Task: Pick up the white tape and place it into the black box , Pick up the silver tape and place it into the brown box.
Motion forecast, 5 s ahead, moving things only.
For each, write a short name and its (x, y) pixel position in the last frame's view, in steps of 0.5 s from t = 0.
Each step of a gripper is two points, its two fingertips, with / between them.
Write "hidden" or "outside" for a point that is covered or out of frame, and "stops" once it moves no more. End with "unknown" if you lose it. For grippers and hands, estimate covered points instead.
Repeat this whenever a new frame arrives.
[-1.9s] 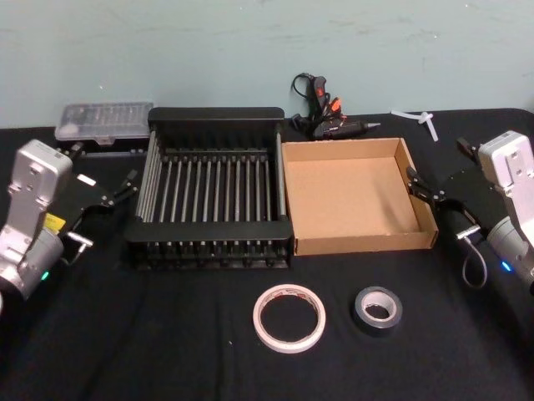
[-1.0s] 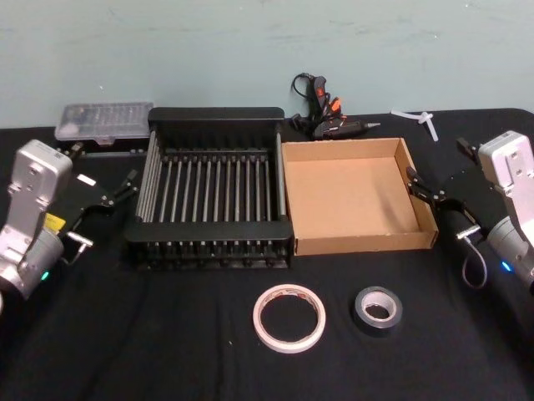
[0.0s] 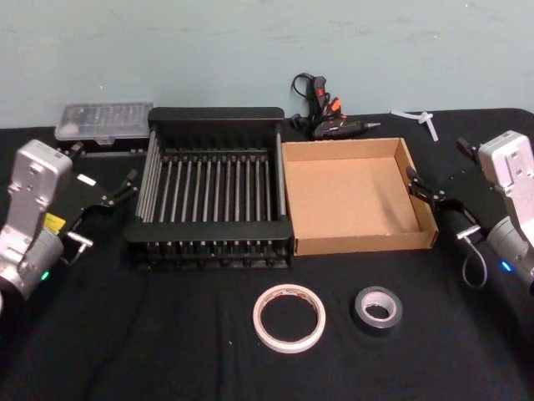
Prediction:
robot's right gripper: (410, 161)/(458, 137) (410, 160)/(458, 136) (408, 161)/(457, 138) (401, 188)/(450, 168) (393, 228)/(439, 209) (382, 265)/(426, 245) (376, 285)/(419, 263) (376, 290)/(419, 269) (373, 290)/(415, 269) (372, 292)/(414, 270) (376, 289)/(410, 272)

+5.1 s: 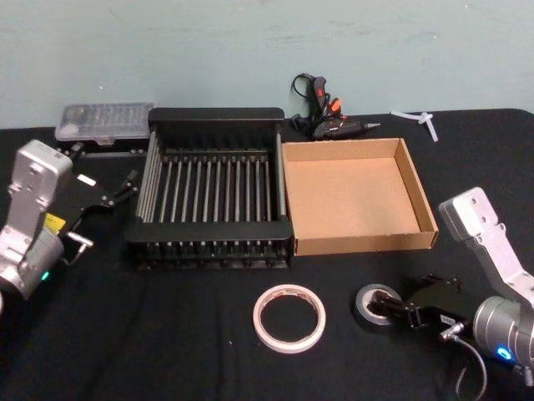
silver tape roll: (378, 308) (382, 304) (383, 296) (384, 259) (383, 214) (375, 198) (366, 181) (360, 178) (354, 183) (355, 194) (357, 195)
robot's right gripper: (378, 288)/(408, 273) (389, 283)/(399, 278) (390, 280)/(397, 277) (393, 243)/(401, 239) (392, 191)/(400, 187) (380, 156)/(388, 152) (372, 155)/(380, 152) (365, 163)/(372, 160) (362, 168)/(369, 165) (356, 169)/(373, 162) (346, 173)/(383, 159)

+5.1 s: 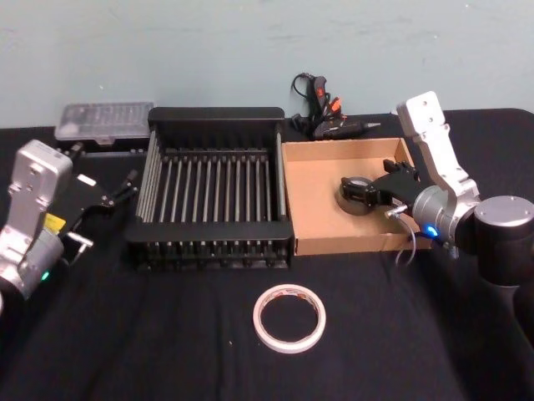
robot's right gripper: (345, 173)/(384, 158) (345, 164)/(387, 148) (345, 179)/(387, 156) (334, 233)/(373, 204) (315, 271)/(352, 240) (297, 295)/(332, 261) (294, 304)/(329, 270) (289, 305)/(324, 271) (288, 307)/(322, 273) (288, 308)/(322, 274) (291, 303)/(317, 278)

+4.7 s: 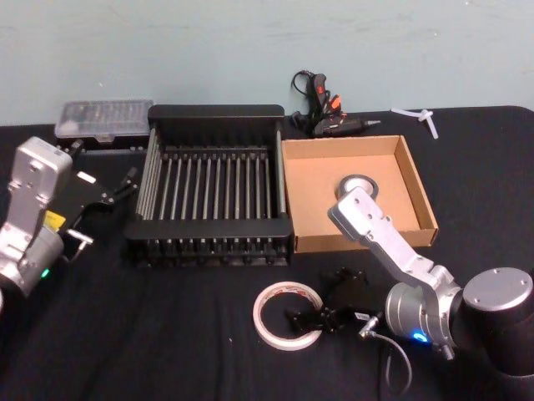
white tape roll: (289, 318) (290, 320) (291, 322) (292, 323) (292, 296) (292, 268) (286, 238) (272, 204) (257, 174) (242, 165) (230, 160)
robot's right gripper: (288, 307)/(322, 275) (295, 299)/(314, 281) (305, 293)/(309, 288) (304, 289)/(308, 286) (304, 266)/(308, 262) (303, 239)/(307, 235) (303, 195)/(307, 191) (289, 163)/(293, 159) (272, 147)/(277, 143) (256, 133)/(260, 130) (246, 136)/(250, 133)

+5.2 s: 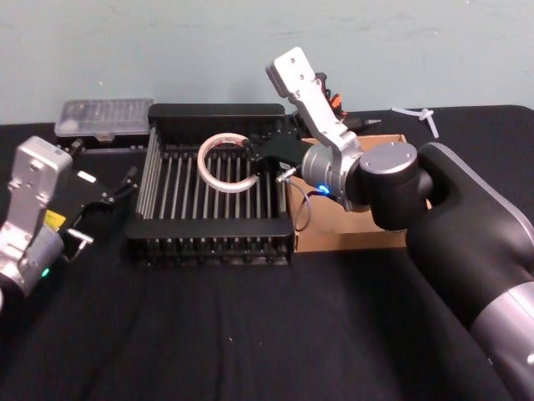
white tape roll: (229, 163) (229, 164) (235, 189) stops
robot's right gripper: (245, 139)/(249, 136) (246, 139)/(250, 137) (236, 144)/(256, 132) (228, 149)/(264, 127) (227, 141)/(266, 118) (251, 124)/(292, 99) (310, 121)/(354, 99) (356, 134)/(403, 113) (372, 147)/(419, 127) (379, 159)/(427, 138) (379, 159)/(426, 139)

